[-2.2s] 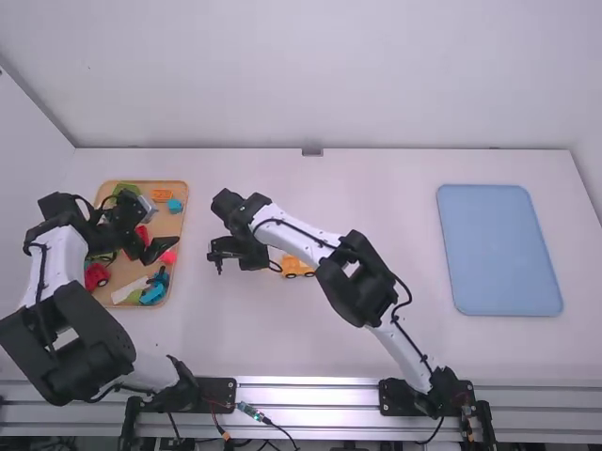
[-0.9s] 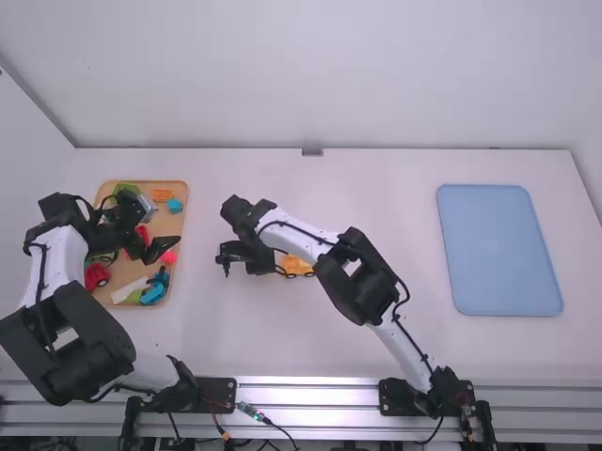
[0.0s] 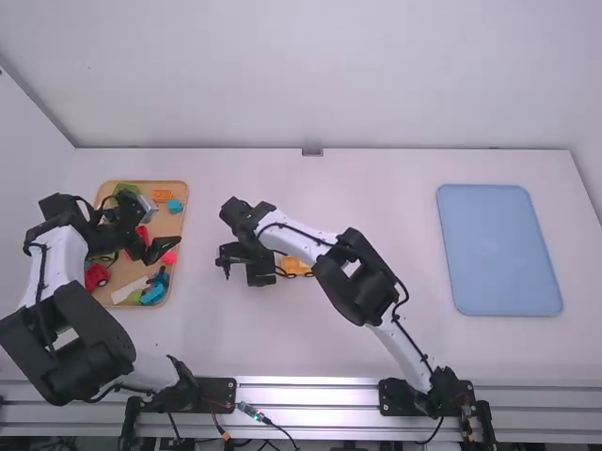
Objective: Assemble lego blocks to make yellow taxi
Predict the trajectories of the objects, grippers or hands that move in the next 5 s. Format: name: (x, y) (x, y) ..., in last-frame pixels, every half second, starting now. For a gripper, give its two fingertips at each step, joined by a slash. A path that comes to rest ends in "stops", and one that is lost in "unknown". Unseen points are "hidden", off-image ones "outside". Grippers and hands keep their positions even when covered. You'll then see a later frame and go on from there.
robot's left gripper: (158, 209)/(180, 238) (163, 208)/(184, 238) (184, 206)/(201, 238) (205, 203)/(218, 238) (202, 200)/(218, 232) (221, 204)/(233, 238) (257, 232)/(263, 270) (255, 248)/(268, 282) (260, 249)/(271, 279) (265, 252)/(273, 276) (266, 255)/(272, 274)
robot's right gripper: (261, 283)/(257, 249) (264, 277)/(258, 245) (288, 239)/(283, 208) (314, 207)/(320, 178) (315, 212)/(325, 182) (335, 224)/(348, 186) (328, 265)/(333, 227) (310, 282)/(312, 246) (307, 282)/(308, 246) (303, 284)/(303, 249) (303, 283)/(303, 248)

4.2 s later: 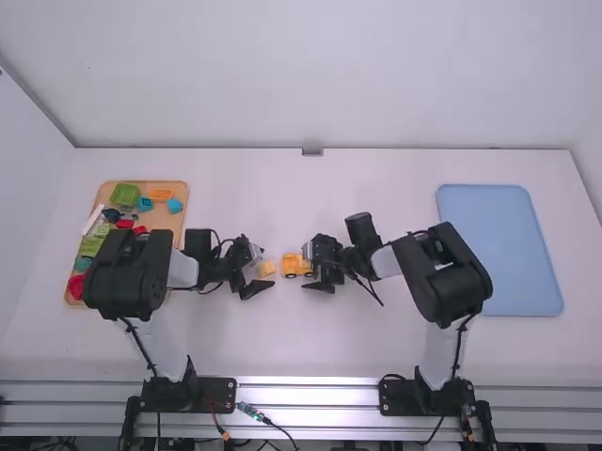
small yellow lego block: (266, 269) (266, 269) (266, 269) (266, 269) (266, 269) (266, 269) (266, 269) (266, 268) (267, 262) (271, 259) (282, 266)
robot's left gripper: (264, 252)/(274, 283) (266, 253)/(273, 275) (268, 258)/(274, 278) (268, 260)/(273, 276) (269, 263)/(272, 273) (269, 263)/(272, 273) (269, 263)/(272, 273) (269, 263)/(272, 273) (270, 253)/(273, 262) (273, 252)/(276, 262) (286, 261)/(288, 271)
robot's right gripper: (303, 284)/(303, 249) (303, 284)/(303, 249) (303, 283)/(303, 248) (303, 283)/(303, 248) (302, 283)/(302, 248) (302, 282)/(303, 246) (302, 280)/(305, 246) (302, 269)/(303, 249) (303, 271)/(304, 252) (304, 272)/(305, 253) (309, 278)/(310, 259)

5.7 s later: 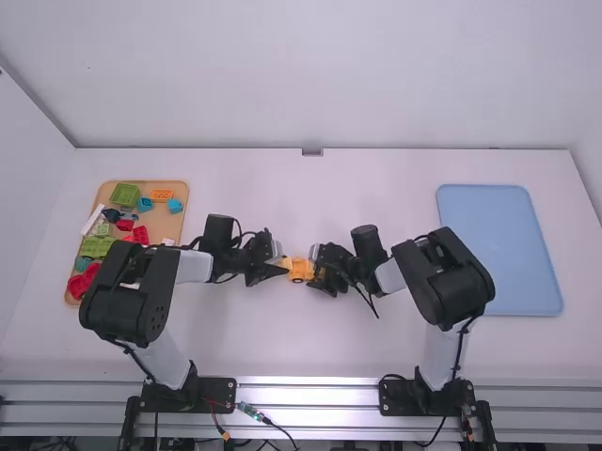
small yellow lego block: (283, 264) (284, 268) (286, 267) (292, 269) (294, 272) (296, 273) stops
robot's left gripper: (287, 260)/(288, 270) (287, 263)/(289, 273) (289, 262)/(290, 273) (298, 264)/(298, 275) (297, 268)/(297, 279) (298, 267)/(298, 278) (302, 271)/(302, 282) stops
robot's right gripper: (308, 283)/(315, 255) (312, 289)/(315, 257) (307, 284)/(310, 256) (308, 283)/(309, 262) (308, 285)/(309, 264) stops

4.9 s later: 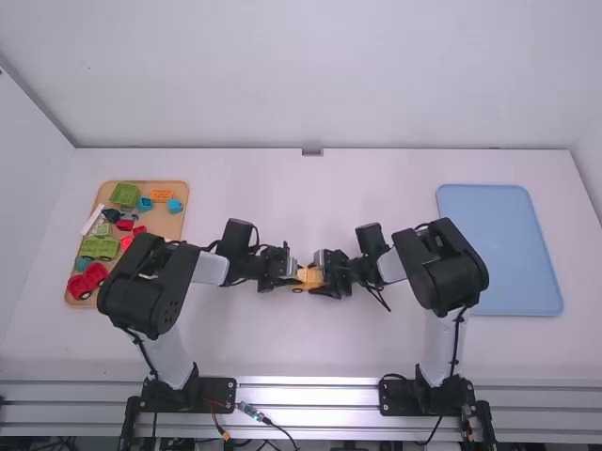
robot's left gripper: (302, 270)/(302, 281) (302, 268)/(302, 283) (303, 248)/(305, 285) (301, 273)/(301, 273) (301, 271)/(301, 271) (302, 271)/(302, 271) (303, 268)/(303, 271) (302, 263)/(302, 265) (298, 270)/(298, 270) (300, 275)/(300, 275) (303, 276)/(303, 276)

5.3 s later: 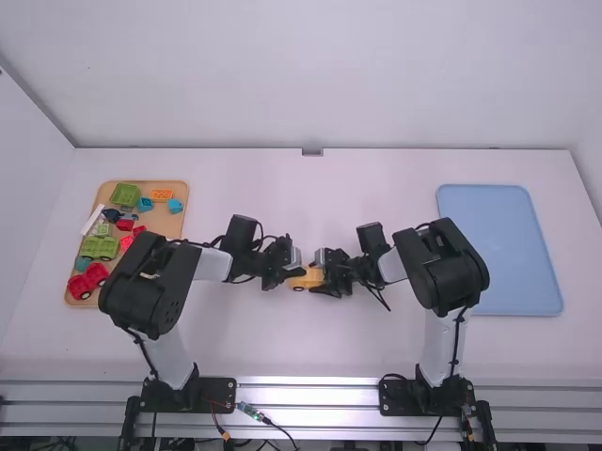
robot's left gripper: (305, 274)/(305, 274) (303, 272)/(303, 272) (292, 245)/(292, 245) (291, 246)/(291, 246) (288, 239)/(291, 253) (285, 224)/(294, 261) (251, 207)/(276, 231) (167, 180)/(204, 179) (150, 183)/(185, 171) (144, 185)/(175, 168) (132, 166)/(165, 146)
robot's right gripper: (309, 289)/(309, 267) (310, 288)/(310, 266) (314, 281)/(315, 258) (314, 281)/(314, 261) (314, 287)/(315, 256) (320, 291)/(323, 259) (339, 265)/(355, 236) (348, 245)/(372, 220) stops

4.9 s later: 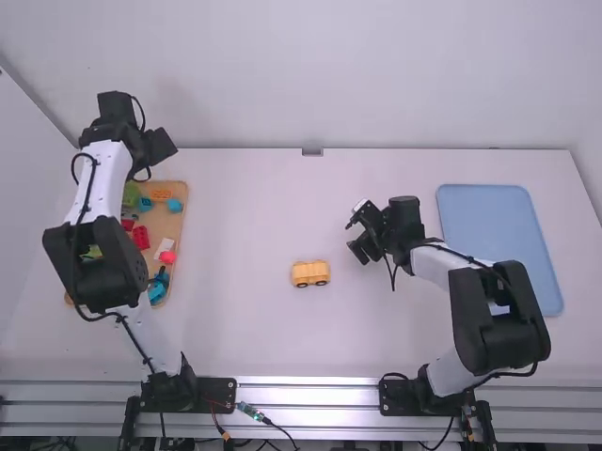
robot's left gripper: (135, 169)/(168, 150) (134, 166)/(166, 147) (155, 189)/(179, 173) (150, 197)/(164, 182) (156, 203)/(166, 190) (160, 204)/(169, 191) (162, 206)/(169, 195) (158, 209)/(168, 196) (155, 211)/(166, 189) (157, 213)/(158, 184) (165, 221)/(165, 194)

